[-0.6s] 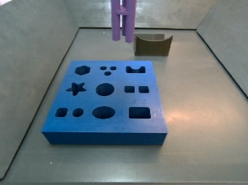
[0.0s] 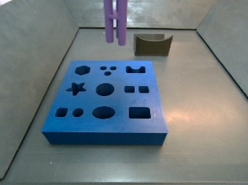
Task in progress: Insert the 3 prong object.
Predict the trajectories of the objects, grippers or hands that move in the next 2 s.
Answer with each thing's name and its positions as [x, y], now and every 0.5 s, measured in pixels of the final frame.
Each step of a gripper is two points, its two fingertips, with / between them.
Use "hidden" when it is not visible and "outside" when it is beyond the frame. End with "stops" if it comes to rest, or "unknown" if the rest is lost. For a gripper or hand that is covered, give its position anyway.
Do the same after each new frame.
purple three-prong peg: [116, 20] [113, 26] [110, 32] [107, 37] [103, 43]
robot gripper: outside outside [95, 16]/[121, 24] [92, 24]/[115, 33] [90, 32]/[108, 42]

